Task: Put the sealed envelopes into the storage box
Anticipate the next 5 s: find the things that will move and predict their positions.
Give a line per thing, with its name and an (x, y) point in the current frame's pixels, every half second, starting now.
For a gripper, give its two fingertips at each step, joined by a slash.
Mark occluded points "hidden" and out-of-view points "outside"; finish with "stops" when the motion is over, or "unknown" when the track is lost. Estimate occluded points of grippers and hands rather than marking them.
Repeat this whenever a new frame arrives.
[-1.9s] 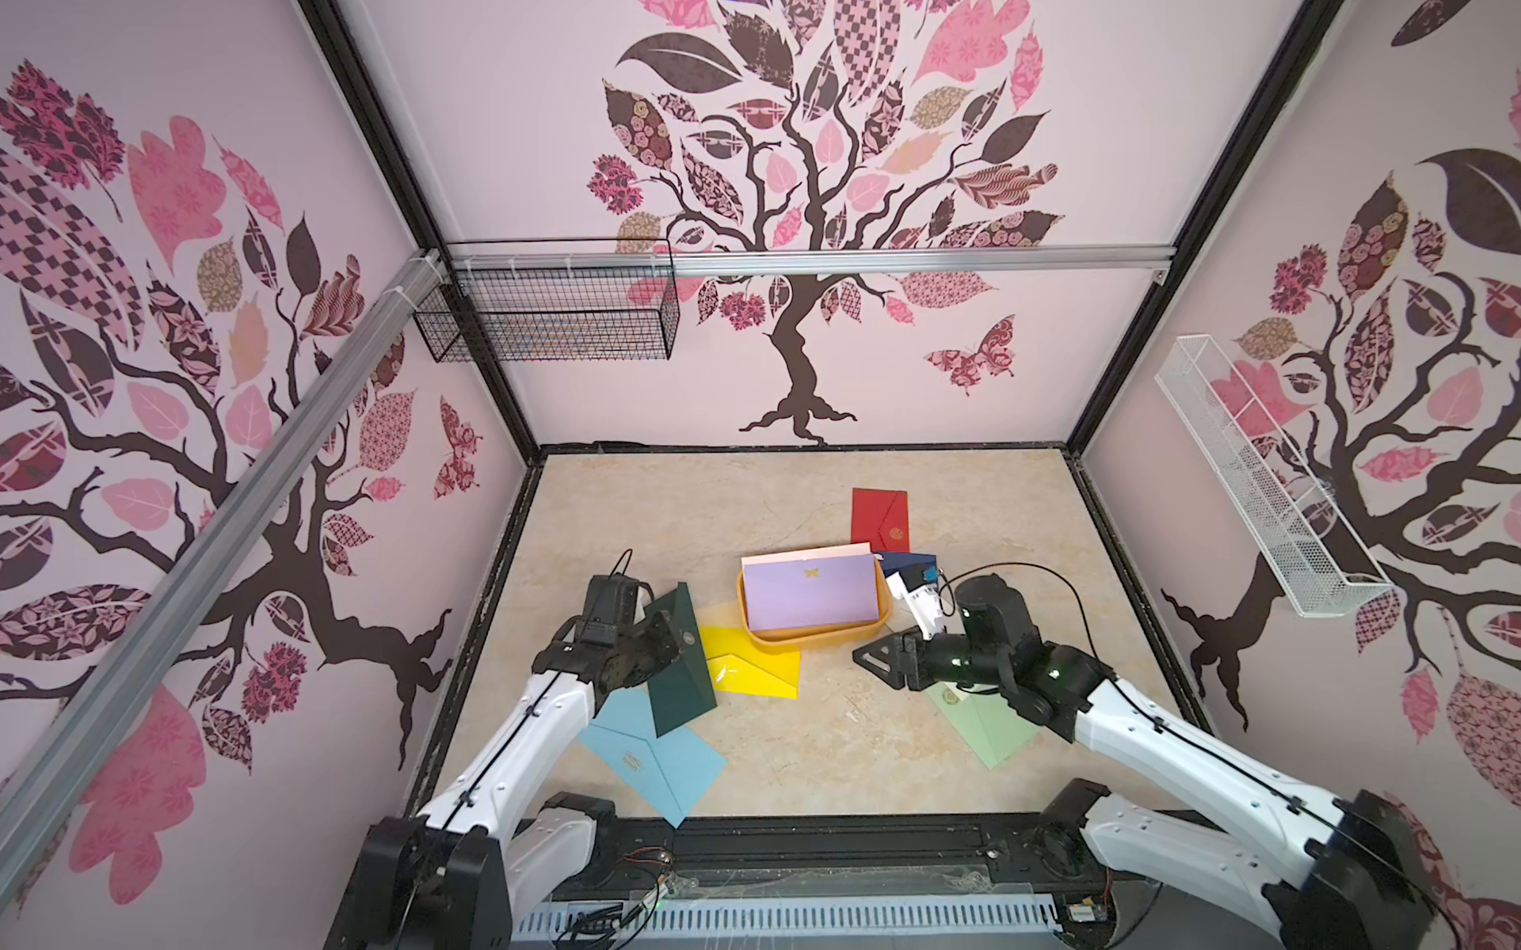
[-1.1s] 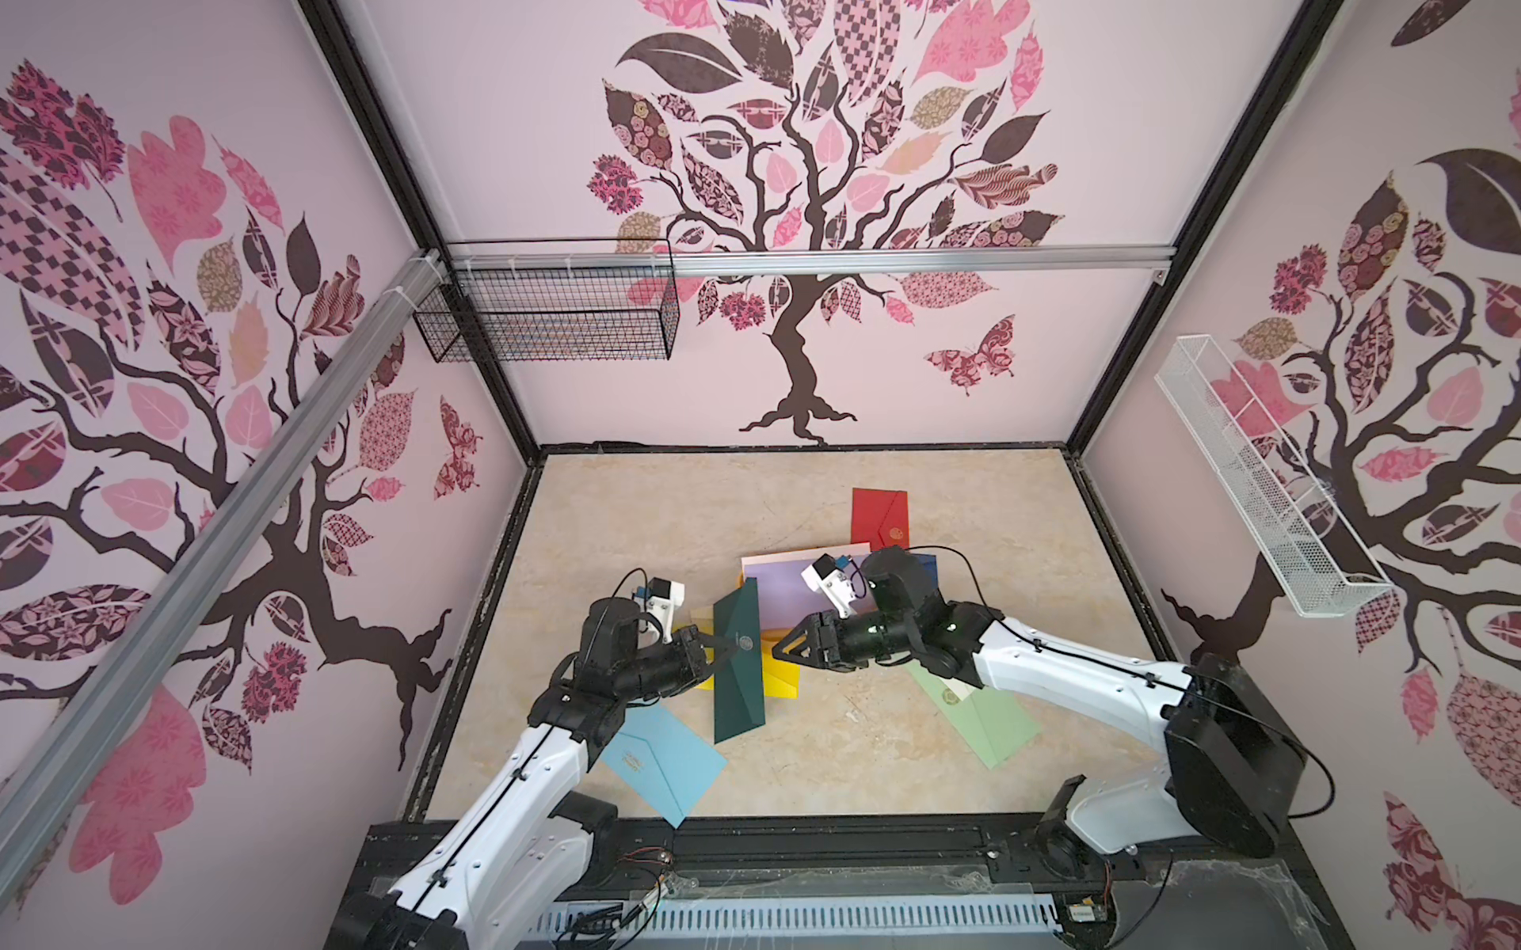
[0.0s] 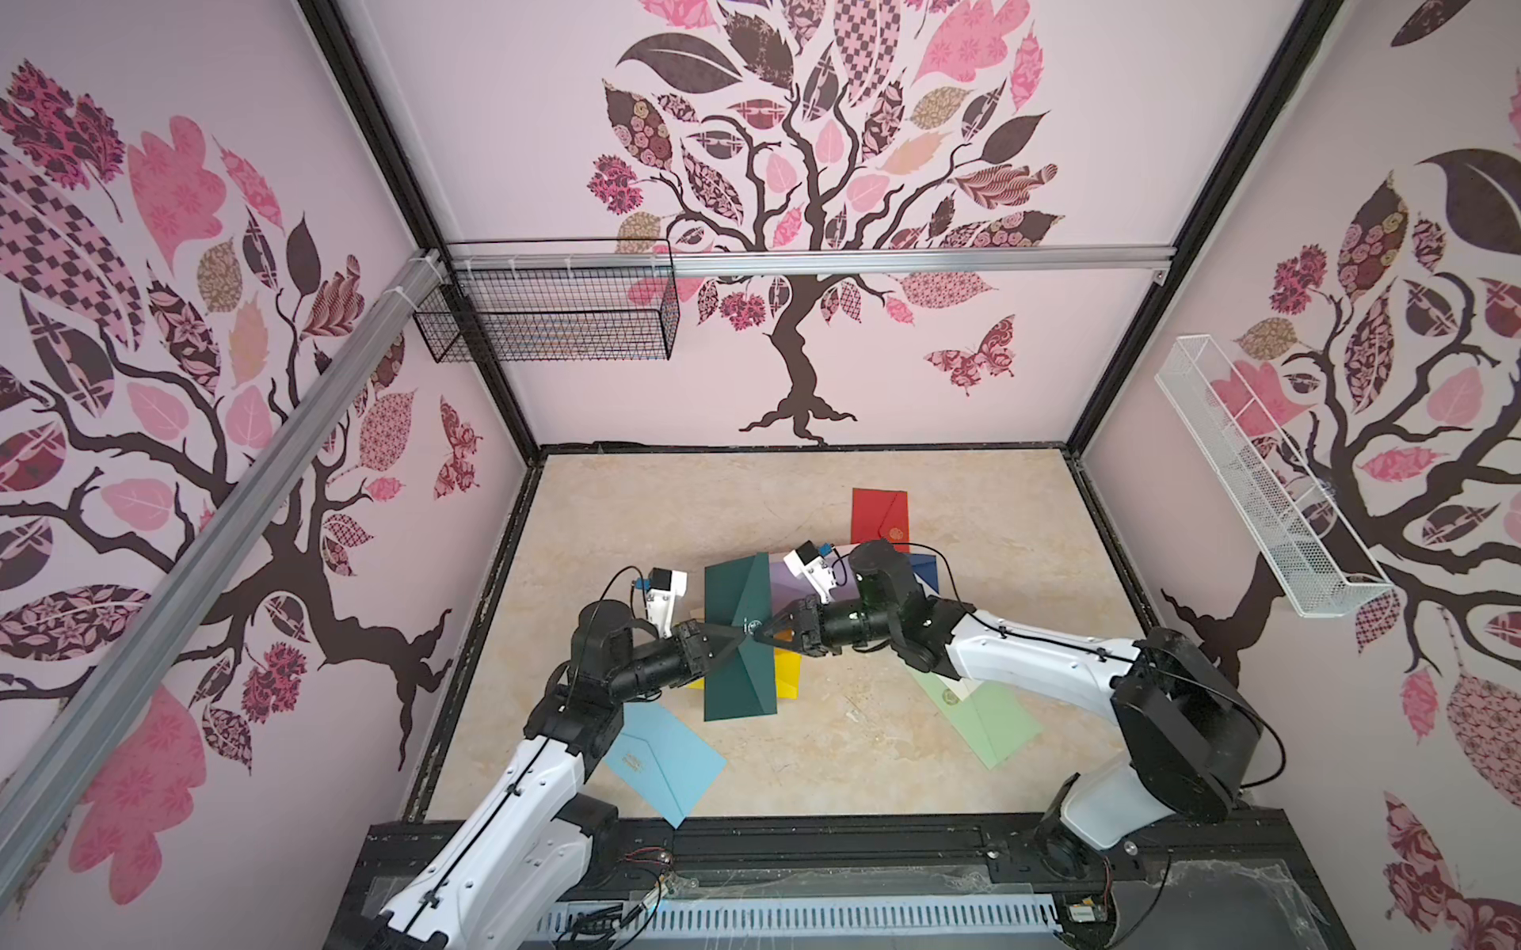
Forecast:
dark green envelope: (739, 636) (739, 639) (760, 625) (799, 556) (820, 531) (814, 569) (815, 594) stops
robot's left gripper: (744, 635)/(745, 635) (741, 639)/(746, 637) (701, 633)/(729, 620) (662, 621)/(703, 611) (650, 631)/(693, 623) stops
robot's right gripper: (754, 636)/(760, 639) (756, 637)/(757, 638) (778, 626)/(779, 626) (817, 552)/(818, 551) (853, 547)/(854, 546) (841, 566)/(841, 564) (835, 588)/(834, 587) (831, 599)/(830, 598) (829, 605)/(829, 604) (827, 601)/(824, 587) (819, 585)/(817, 569)

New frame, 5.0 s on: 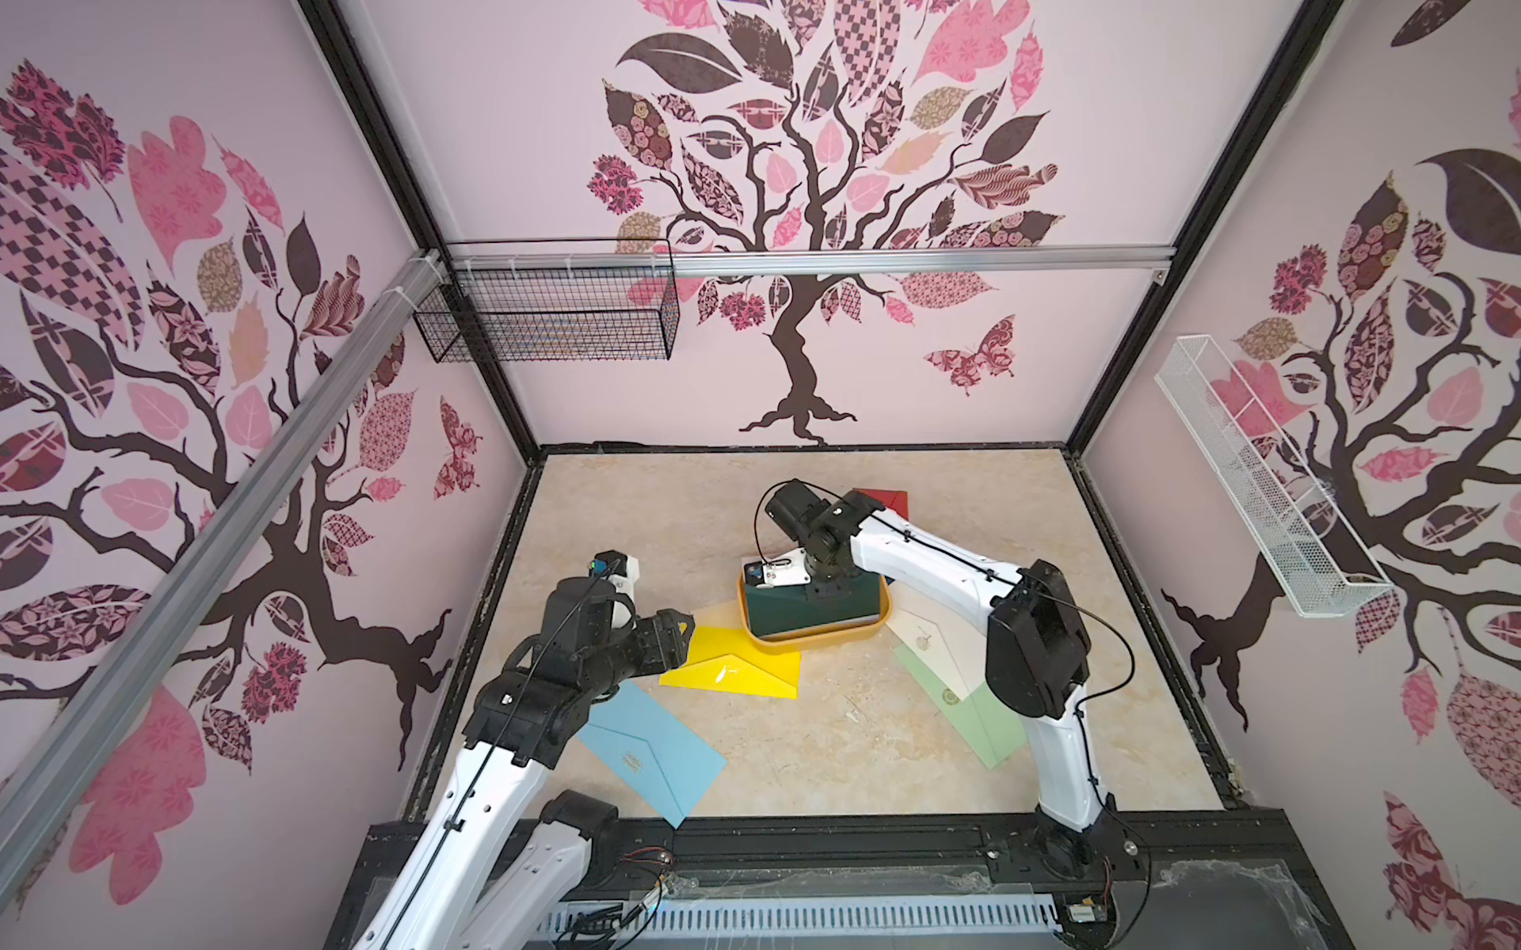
light blue envelope: (651, 750) (651, 750) (651, 750) (653, 750) (660, 748) (685, 736) (689, 734) (703, 730) (750, 720) (760, 717) (779, 716)
robot's left gripper: (650, 628)/(692, 622) (650, 628)/(692, 622) (632, 657)/(670, 638) (646, 739)/(670, 721) (660, 754)/(682, 733) (712, 681)/(740, 663) (629, 707)/(654, 691) (639, 730)/(662, 713) (709, 727)/(734, 714) (703, 719)/(727, 708) (729, 714)/(753, 707)
robot's right gripper: (819, 585)/(817, 569) (811, 557)/(813, 535) (816, 527)/(835, 509) (828, 674)/(848, 660) (841, 708)/(861, 698) (850, 705)/(870, 696) (827, 748)/(851, 747) (793, 723)/(817, 727) (824, 708)/(847, 715) (841, 691)/(865, 698) (843, 696)/(867, 702)

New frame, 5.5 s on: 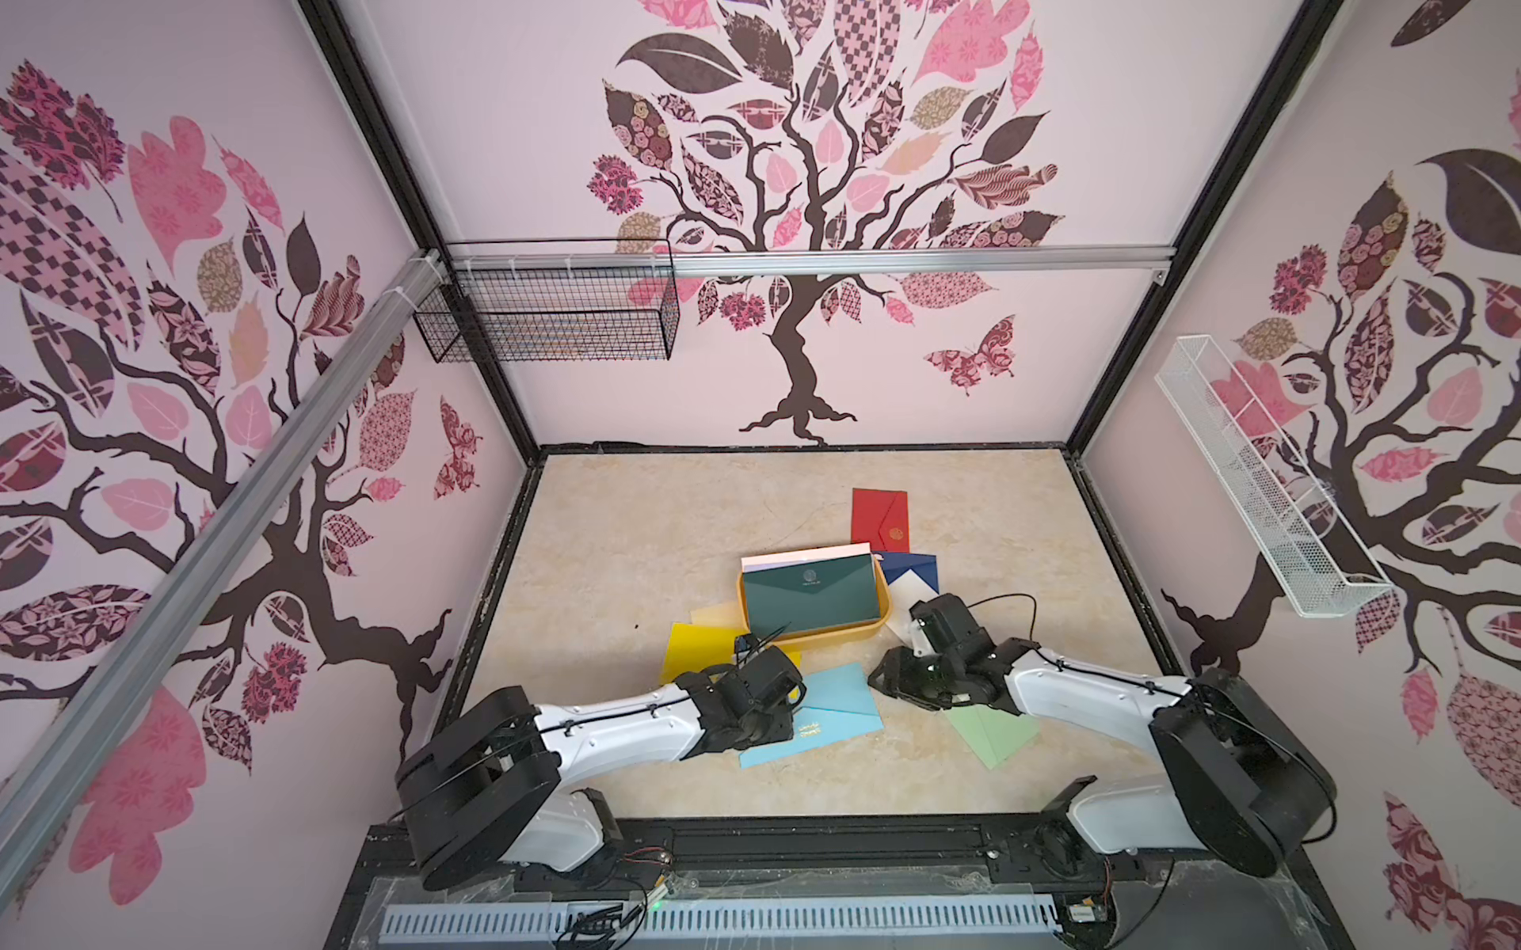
light blue envelope: (803, 715) (803, 715) (801, 717) (803, 717) (803, 717) (803, 719) (804, 721) (809, 724) (828, 732) stops
robot's left gripper: (765, 725)/(790, 721) (766, 725)/(790, 720) (765, 726)/(789, 721) (765, 728)/(789, 722) (765, 728)/(789, 722) (765, 727)/(789, 722) (766, 728)/(790, 722) (767, 731)/(791, 727) (805, 751)/(831, 753) (804, 731)/(812, 732) (780, 746)/(783, 746)
robot's right gripper: (869, 681)/(893, 690) (851, 687)/(871, 696) (858, 697)/(877, 707) (878, 723)/(901, 727) (858, 720)/(880, 725) (858, 721)/(879, 726) (853, 718)/(872, 723) (866, 704)/(884, 708) (887, 708)/(909, 714) (902, 714)/(925, 723) (897, 714)/(917, 729)

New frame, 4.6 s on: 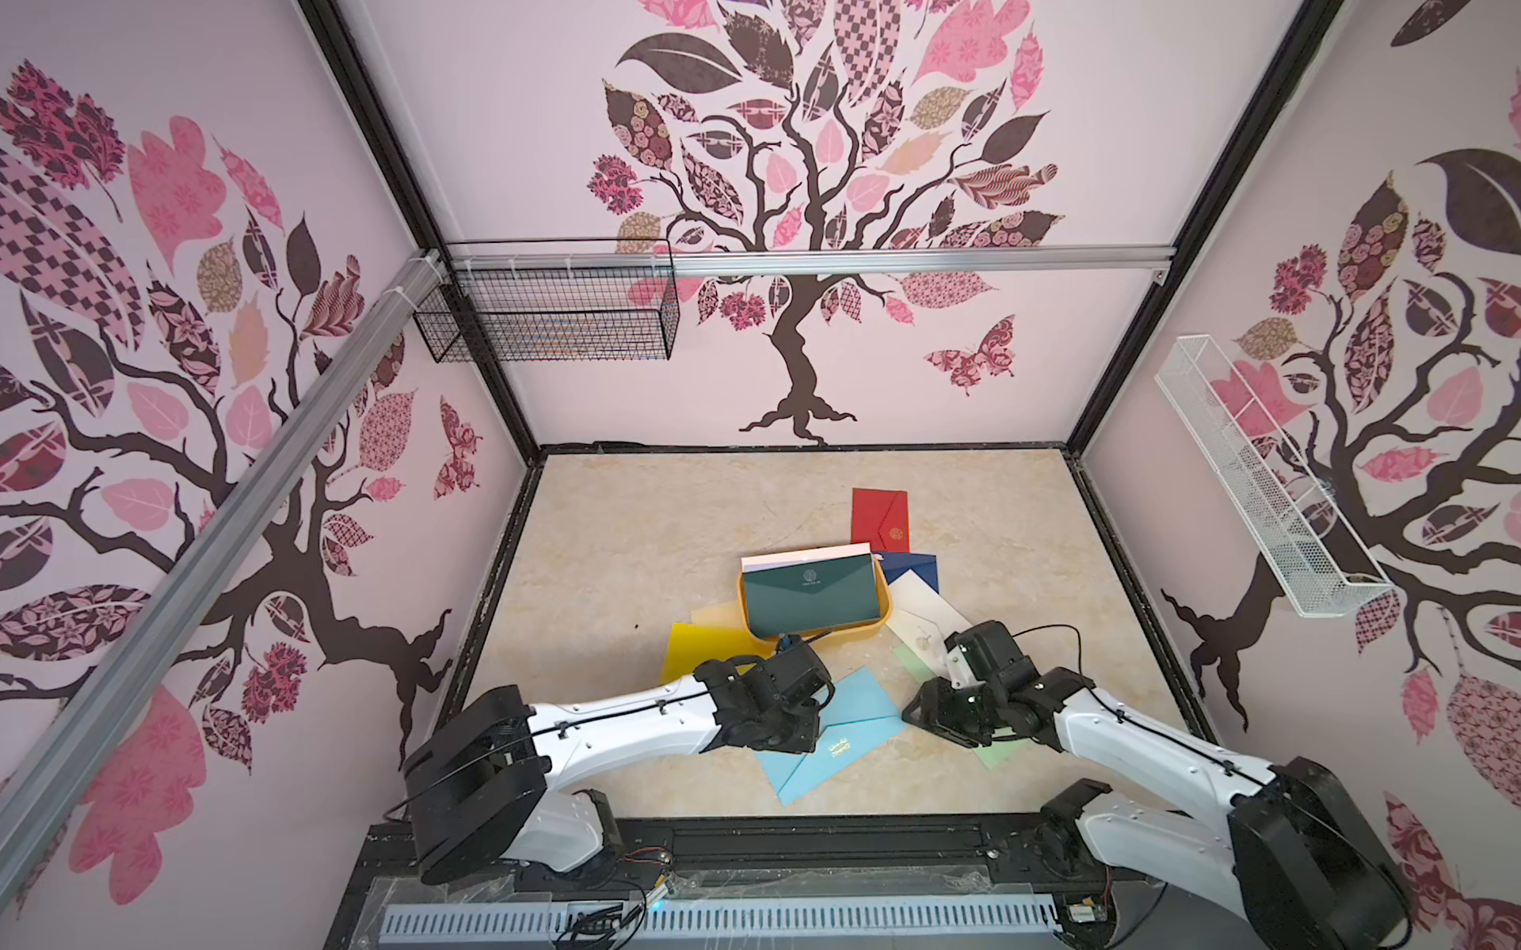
robot's right gripper: (903, 717)/(926, 727) (891, 711)/(911, 726) (865, 698)/(883, 715) (868, 698)/(886, 714) (870, 699)/(890, 714) (866, 694)/(885, 709) (872, 700)/(892, 716) (881, 713)/(901, 729) (870, 713)/(890, 727) (868, 716)/(887, 732) (884, 728)/(909, 742)

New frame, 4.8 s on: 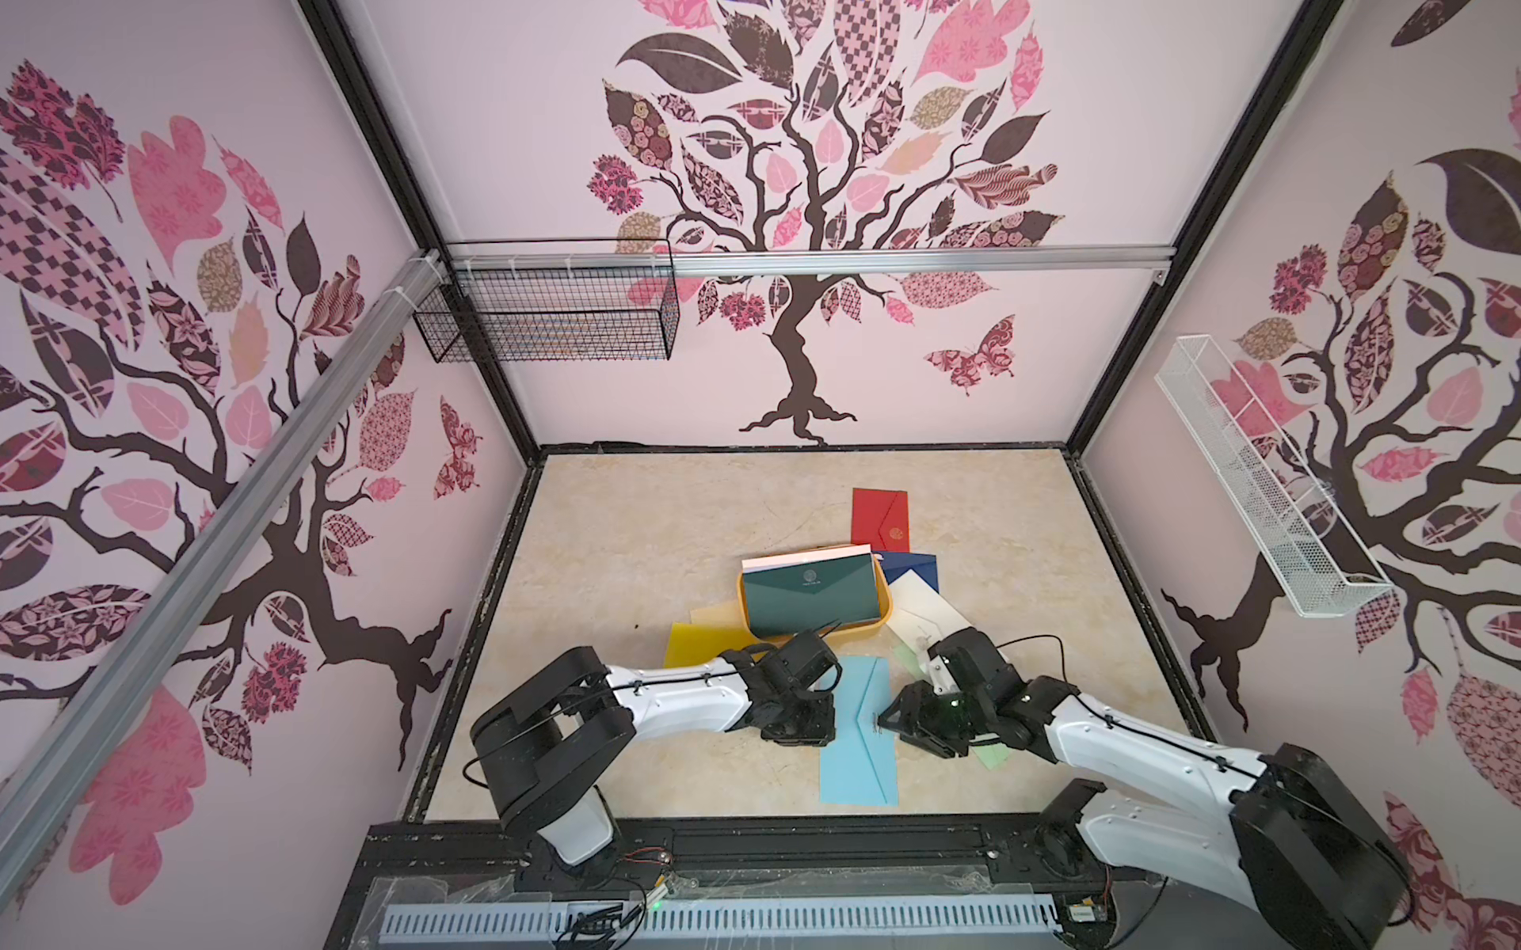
robot's left gripper: (819, 737)/(833, 737) (819, 741)/(835, 740) (834, 719)/(858, 718) (847, 732)/(869, 731) (868, 723)/(870, 723) (867, 719)/(869, 719) (872, 701)/(873, 702) (850, 716)/(851, 716) (866, 743)/(887, 749) (887, 739)/(906, 744) (901, 739)/(903, 739)
robot's right gripper: (879, 723)/(901, 737) (873, 722)/(898, 735) (898, 712)/(921, 729) (900, 716)/(924, 732) (900, 718)/(923, 734) (894, 709)/(917, 722) (886, 687)/(899, 695) (898, 704)/(915, 714) (920, 728)/(939, 739) stops

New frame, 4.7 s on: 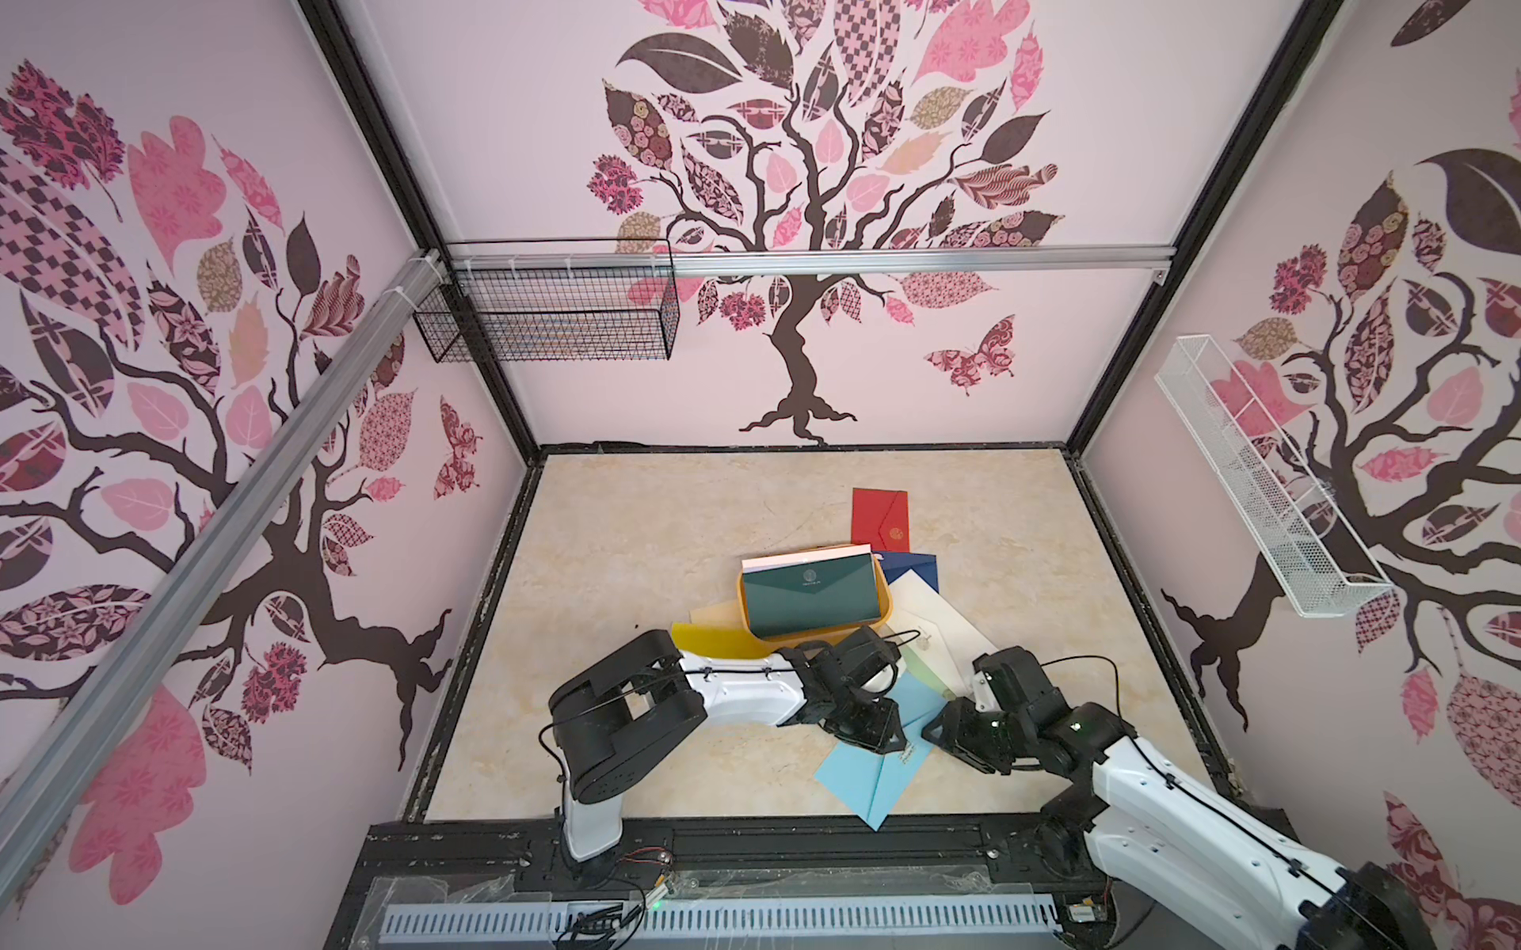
light blue envelope: (882, 746) (884, 730) (886, 713) (888, 708) (889, 680) (889, 646) (868, 550) (830, 548) (822, 568) (821, 586) (820, 601)
robot's left gripper: (890, 741)/(903, 745) (898, 732)/(900, 733) (901, 696)/(902, 696) (903, 693)/(905, 693) (894, 697)/(905, 697) (760, 629)/(789, 622) (665, 636)/(698, 626) (648, 633)/(684, 625) stops
robot's right gripper: (922, 734)/(942, 746) (918, 722)/(940, 736) (906, 704)/(922, 715) (909, 700)/(915, 704) (913, 700)/(914, 701) (909, 655)/(910, 655) (874, 534)/(876, 534) (831, 535)/(832, 534) (829, 561)/(828, 560) (824, 589)/(823, 588) (825, 592)/(824, 590)

